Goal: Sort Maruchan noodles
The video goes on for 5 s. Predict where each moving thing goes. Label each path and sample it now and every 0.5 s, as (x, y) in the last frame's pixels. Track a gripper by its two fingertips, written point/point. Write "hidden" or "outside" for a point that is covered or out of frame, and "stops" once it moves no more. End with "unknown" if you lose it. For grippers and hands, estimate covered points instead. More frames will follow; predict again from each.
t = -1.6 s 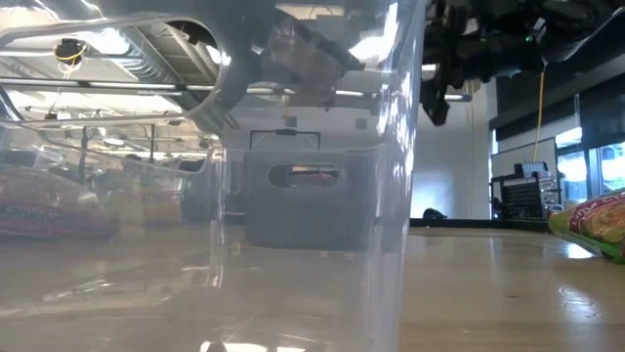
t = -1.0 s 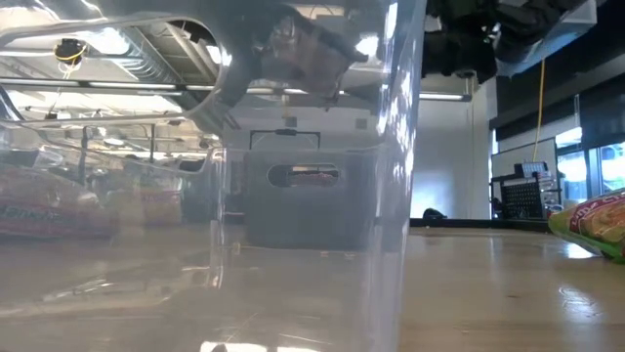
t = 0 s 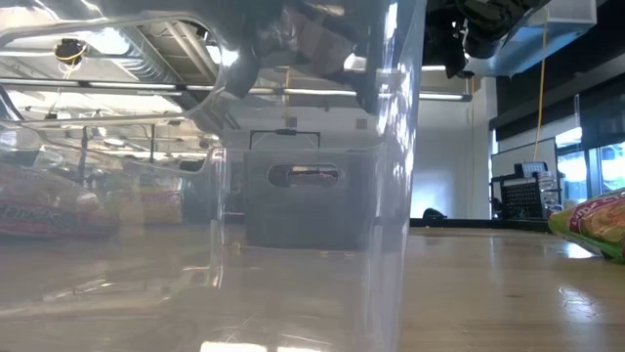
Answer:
robot's left gripper: (312, 40)/(310, 61) (304, 35)/(303, 55) (298, 33)/(297, 54) (302, 39)/(301, 60) (302, 42)/(302, 62) (300, 43)/(302, 61) (304, 48)/(305, 66) (300, 46)/(301, 64) (299, 37)/(303, 60) (291, 28)/(299, 52) (270, 23)/(275, 43)
robot's right gripper: (321, 23)/(319, 66) (320, 27)/(319, 56) (322, 24)/(320, 48) (320, 19)/(318, 56) (315, 23)/(315, 60) (315, 17)/(314, 54) (309, 37)/(309, 58) (308, 32)/(307, 51) (308, 29)/(307, 47) (309, 24)/(307, 43) (312, 29)/(311, 47)

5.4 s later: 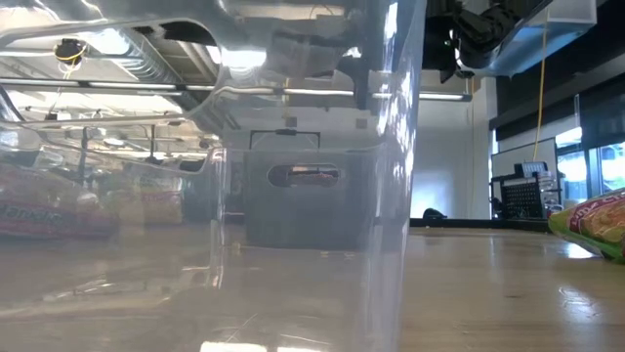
red and black noodle packet: (306, 54) (309, 59) (317, 83) (322, 102) (323, 113) (324, 124) (324, 133) (322, 146) (322, 170) (322, 180) (322, 182)
robot's left gripper: (248, 39)/(241, 44) (247, 44)/(237, 47) (239, 64)/(224, 65) (243, 68)/(233, 68) (240, 74)/(230, 75) (244, 87)/(240, 87) (248, 83)/(236, 80) (248, 80)/(234, 79) (247, 86)/(232, 85) stops
robot's right gripper: (317, 44)/(316, 54) (319, 53)/(319, 57) (326, 68)/(326, 72) (332, 90)/(333, 93) (331, 86)/(332, 87) (320, 104)/(320, 104) (327, 123)/(326, 122) (320, 133)/(319, 132) (330, 163)/(328, 161) (328, 168)/(326, 166) (338, 165)/(336, 163)

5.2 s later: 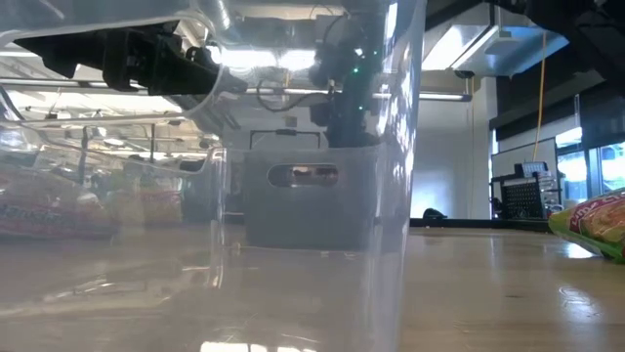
robot's left gripper: (247, 86)/(232, 86) (247, 87)/(231, 87) (246, 88)/(230, 88) (245, 89)/(229, 89) (233, 75)/(198, 62) (250, 74)/(230, 52) (223, 85)/(219, 55) outside outside outside outside
robot's right gripper: (337, 172)/(335, 171) (327, 183)/(325, 181) (329, 180)/(323, 171) (327, 168)/(321, 159) (379, 109)/(372, 114) (434, 109)/(423, 117) (454, 86)/(438, 99) (482, 2)/(454, 27) outside (461, 38)/(435, 52) (461, 37)/(435, 52)

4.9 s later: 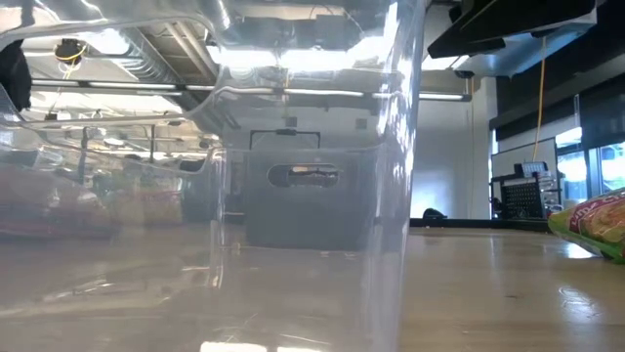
black Fire Noodle packet: (47, 203) (47, 203) (47, 201) (94, 143) (142, 86) (200, 52) (274, 56) (293, 54) (298, 51) (304, 48) (321, 66)
robot's left gripper: outside outside outside outside (129, 5)/(128, 5) (239, 16)/(239, 16) (288, 31)/(288, 31) (307, 9)/(307, 9) (311, 3)/(311, 3) (301, 7)/(303, 2) (282, 14)/outside
robot's right gripper: (461, 37)/(435, 52) (458, 32)/(433, 47) (456, 26)/(431, 42) (455, 21)/(430, 38) outside/(414, 14) (363, 25)/(363, 58) (330, 26)/(329, 64) (313, 53)/(321, 83) (311, 56)/(313, 69) (313, 66)/(315, 74) (334, 78)/(336, 82)

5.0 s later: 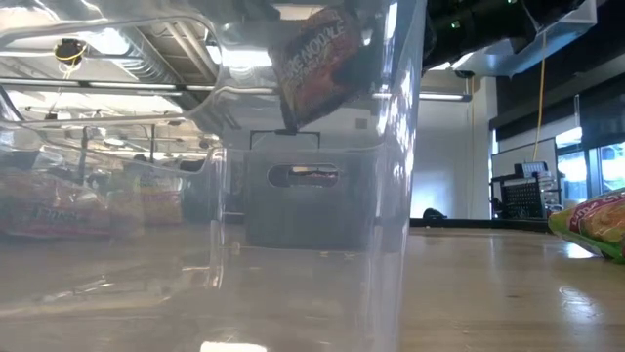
black Fire Noodle packet: (321, 66) (319, 58) (318, 60) (318, 62) (319, 84) (319, 111) (317, 138) (314, 155) (315, 166) (312, 179) (312, 182)
robot's left gripper: (282, 14)/outside (300, 9)/outside (319, 61)/(320, 43) (319, 66)/(319, 59) (311, 76)/(312, 74) (321, 88)/(323, 88) (321, 136)/(322, 138) (319, 155)/(319, 157) (317, 170)/(318, 172) (312, 182)/(312, 186) (312, 177)/(312, 183)
robot's right gripper: (334, 78)/(336, 82) (334, 70)/(333, 76) (333, 68)/(332, 74) (332, 67)/(332, 75) (376, 72)/(376, 82) (424, 126)/(418, 124) (426, 134)/(422, 126) (425, 134)/(422, 128) (425, 134)/(422, 128) (424, 133)/(421, 127) (421, 130)/(419, 125)

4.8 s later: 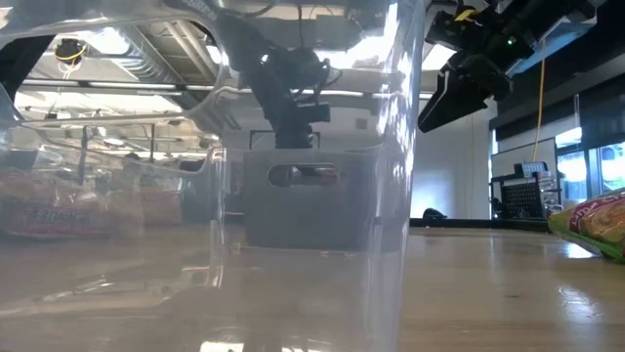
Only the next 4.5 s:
robot's left gripper: (315, 174)/(315, 179) (314, 147)/(315, 153) (288, 102)/(288, 100) (254, 91)/(245, 81) (222, 91)/(212, 80) (223, 84)/(214, 73) (223, 84)/(215, 73) (241, 67)/(234, 52) (346, 31)/(343, 6) (567, 50)/(617, 12)
robot's right gripper: (421, 130)/(418, 125) (421, 131)/(419, 125) (468, 132)/(455, 139) (562, 52)/(525, 101) outside outside outside (519, 160)/(500, 181) (567, 155)/(547, 177) (559, 188)/(545, 209)

